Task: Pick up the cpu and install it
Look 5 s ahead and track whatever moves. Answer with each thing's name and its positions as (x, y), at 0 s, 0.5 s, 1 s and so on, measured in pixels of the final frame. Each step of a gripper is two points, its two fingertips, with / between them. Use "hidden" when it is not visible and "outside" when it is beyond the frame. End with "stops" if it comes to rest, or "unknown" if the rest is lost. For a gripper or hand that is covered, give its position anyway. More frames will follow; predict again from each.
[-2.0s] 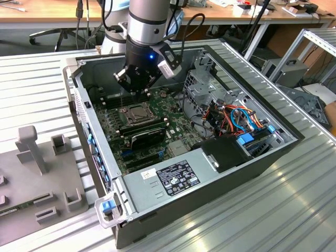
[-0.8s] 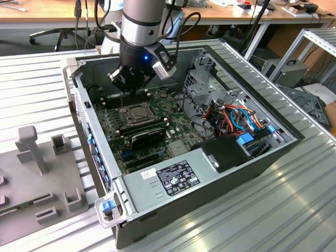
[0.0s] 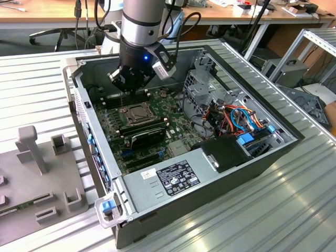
gripper: (131, 98)/(131, 98) (130, 98)/(130, 98) (128, 99)/(128, 99) (119, 95)/(118, 95) (118, 94)/(118, 94) (119, 94)/(119, 94) (120, 94)/(120, 94) stops

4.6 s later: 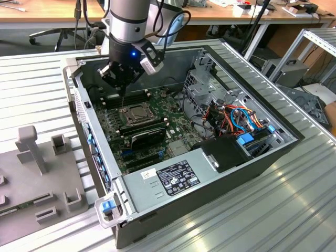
metal CPU socket lever: (123, 100) (128, 101) (131, 101) stops

